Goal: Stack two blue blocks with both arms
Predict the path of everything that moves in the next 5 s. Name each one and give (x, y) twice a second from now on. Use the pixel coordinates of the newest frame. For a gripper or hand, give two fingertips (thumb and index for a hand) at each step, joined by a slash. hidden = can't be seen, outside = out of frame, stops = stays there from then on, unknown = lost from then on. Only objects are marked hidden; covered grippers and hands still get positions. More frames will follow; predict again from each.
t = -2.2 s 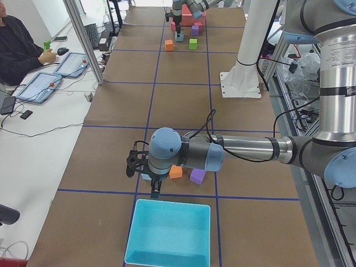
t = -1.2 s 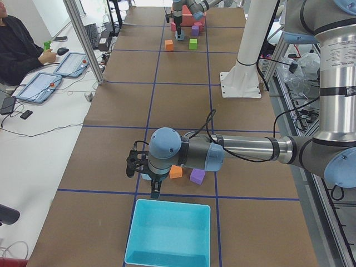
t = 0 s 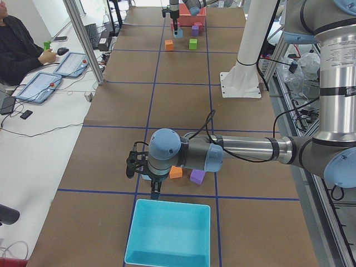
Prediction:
light blue block: (178, 33) (178, 44) (179, 55) (179, 66) (179, 70) (179, 74) (178, 78) (178, 80) stops
hand on the right: (52, 50)/(56, 54) (52, 50)/(56, 54) (52, 50)/(56, 54) (52, 50)/(57, 53) (52, 50)/(57, 53) (52, 50)/(57, 53) (52, 50)/(57, 53) (55, 44)/(59, 47) (59, 38)/(62, 40) (63, 33)/(66, 36) (69, 31)/(72, 34)
hand on the left: outside outside outside outside (42, 41)/(45, 40) (49, 38)/(54, 35) (45, 43)/(49, 39) outside outside outside outside
robot's left gripper: (154, 194)/(156, 172) (154, 194)/(156, 172) (149, 185)/(152, 165) (138, 174)/(143, 157) (133, 172)/(138, 156) (135, 176)/(140, 161) (136, 177)/(141, 162) (138, 177)/(143, 162) (141, 180)/(145, 165) (143, 180)/(148, 165) (145, 179)/(149, 167)
robot's right gripper: (175, 35)/(174, 32) (167, 35)/(168, 32) (172, 53)/(173, 50) (174, 67)/(176, 63) (174, 72)/(176, 68) (175, 76)/(176, 72) (174, 80)/(175, 76) (172, 80)/(175, 73) (169, 75)/(172, 69) (166, 68)/(169, 62) (162, 60)/(165, 54)

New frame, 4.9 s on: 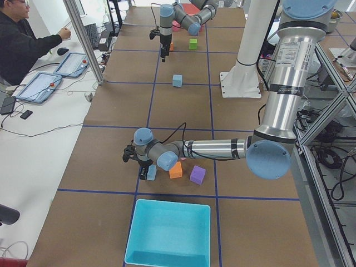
light blue block: (149, 172) (150, 167) (154, 135) (159, 100) (164, 84) (169, 76) (175, 69) (176, 71) stops
hand on the right: (67, 28)/(70, 32) (78, 43)/(83, 45) (73, 46)/(78, 48) (65, 48)/(70, 50) stops
robot's left gripper: (145, 179)/(149, 166) (146, 171)/(149, 162) (145, 139)/(147, 131) (154, 104)/(153, 97) (166, 86)/(165, 80) (174, 77)/(172, 72) (175, 78)/(173, 73) (175, 80)/(174, 75) (174, 76)/(172, 68) (154, 80)/(155, 69) (137, 108)/(142, 95)
robot's right gripper: (163, 62)/(166, 56) (161, 55)/(163, 48) (158, 47)/(159, 40) (156, 36)/(156, 29) (155, 32)/(155, 26) stops

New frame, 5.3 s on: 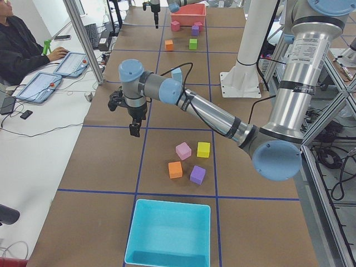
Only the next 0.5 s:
robot's left gripper: (137, 136)/(143, 120) (152, 165)/(157, 147)

